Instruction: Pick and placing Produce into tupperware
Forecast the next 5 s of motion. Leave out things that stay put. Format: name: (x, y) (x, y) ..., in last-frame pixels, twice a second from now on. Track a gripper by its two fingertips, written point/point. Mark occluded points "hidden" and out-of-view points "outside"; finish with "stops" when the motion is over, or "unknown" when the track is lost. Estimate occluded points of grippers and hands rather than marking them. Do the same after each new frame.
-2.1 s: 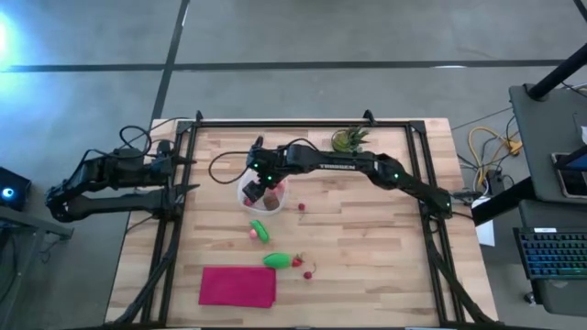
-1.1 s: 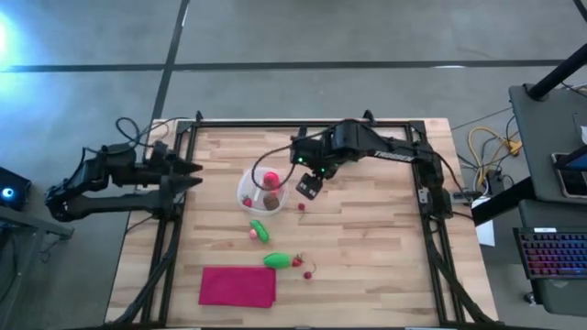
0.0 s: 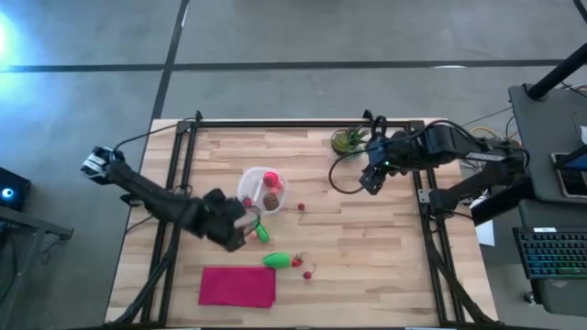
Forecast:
small pink toy fruit: (253, 234) hidden hidden (253, 234) (253, 234) hidden (253, 234) (254, 234) (252, 224) (250, 211) hidden
robot's left gripper: (237, 210)/(245, 228) (247, 230)/(256, 248) (251, 248)/(261, 264) (242, 235)/(252, 251) (247, 232)/(252, 244) (250, 231)/(255, 244) (252, 231)/(258, 243) (255, 232)/(259, 239) (257, 233)/(259, 238) (250, 199)/(253, 203) (249, 182)/(256, 191)
robot's right gripper: (364, 171)/(373, 159) (369, 170)/(378, 159) (385, 160)/(394, 149) stops

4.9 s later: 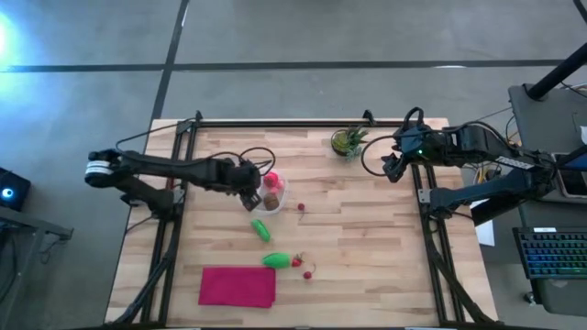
green toy cucumber: (260, 231) (260, 231) hidden hidden hidden hidden hidden (262, 187) stops
robot's left gripper: (248, 181)/(254, 189) (255, 210)/(257, 224) (263, 222)/(257, 236) (270, 227)/(262, 239) (268, 227)/(262, 237) (266, 227)/(262, 232) (264, 190)/(262, 197) (259, 176)/(259, 189) (275, 203)/(279, 220) (290, 247)/(293, 268) (287, 253)/(291, 273)
robot's right gripper: (383, 158)/(393, 148) (383, 158)/(393, 148) (383, 160)/(393, 150) (383, 160)/(393, 150) (383, 160)/(393, 150) (383, 160)/(393, 150) (384, 160)/(393, 150) (385, 161)/(394, 151) (387, 162)/(396, 151) (388, 163)/(396, 151) (394, 162)/(402, 151)

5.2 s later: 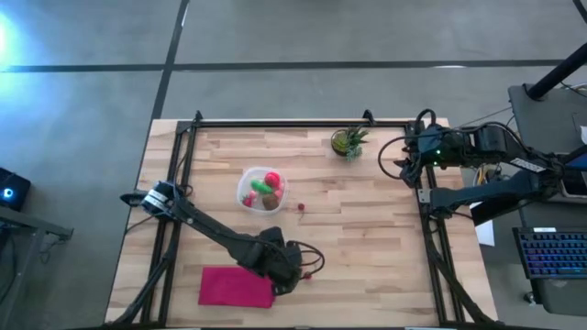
robot's left gripper: (286, 252)/(290, 272) (283, 255)/(285, 274) (279, 250)/(282, 269) (278, 247)/(280, 261) (259, 217)/(262, 231) (250, 170)/(256, 180) (251, 180)/(258, 193) (293, 184)/(291, 202) (307, 198)/(301, 211) stops

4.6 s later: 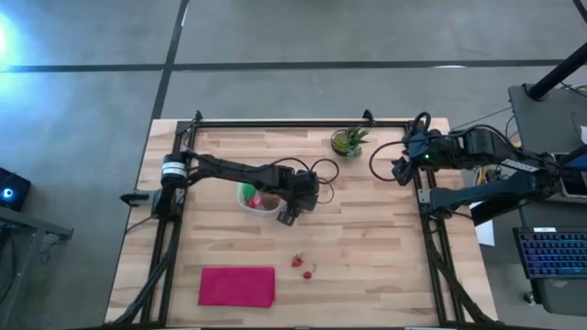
robot's left gripper: (309, 198)/(304, 209) (306, 199)/(301, 210) (306, 200)/(302, 207) (305, 201)/(302, 207) (305, 201)/(302, 207) (306, 196)/(304, 200) (261, 176)/(263, 180) (258, 190)/(263, 201) (283, 236)/(285, 250) (292, 253)/(298, 265) (292, 256)/(299, 268)

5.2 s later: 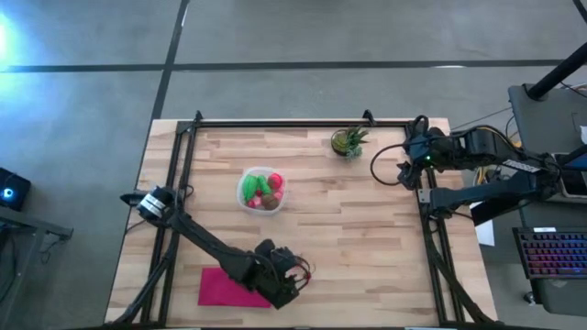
robot's left gripper: (291, 262)/(298, 274) (290, 261)/(298, 272) (292, 260)/(300, 270) (295, 259)/(303, 269) (297, 252)/(304, 263) (298, 256)/(302, 263) (294, 251)/(298, 258) (265, 200)/(271, 205) (255, 192)/(267, 202) (303, 250)/(306, 268) (312, 266)/(317, 284)

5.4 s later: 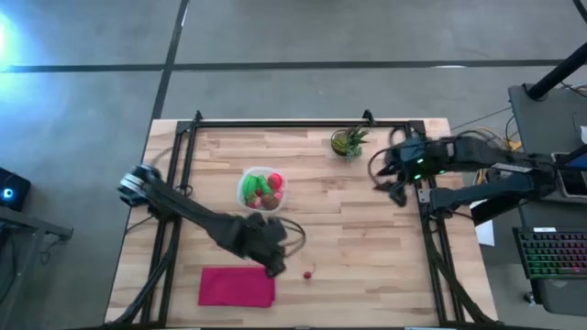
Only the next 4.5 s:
robot's left gripper: (274, 239)/(282, 255) (237, 222)/(240, 234) (223, 209)/(223, 221) stops
robot's right gripper: (375, 188)/(378, 176) (342, 244)/(343, 229) (320, 269)/(322, 254) (315, 280)/(316, 265) (310, 281)/(309, 266) (308, 279)/(308, 266) (310, 280)/(309, 267) (308, 277)/(308, 266) (309, 274)/(309, 265) (305, 271)/(306, 264)

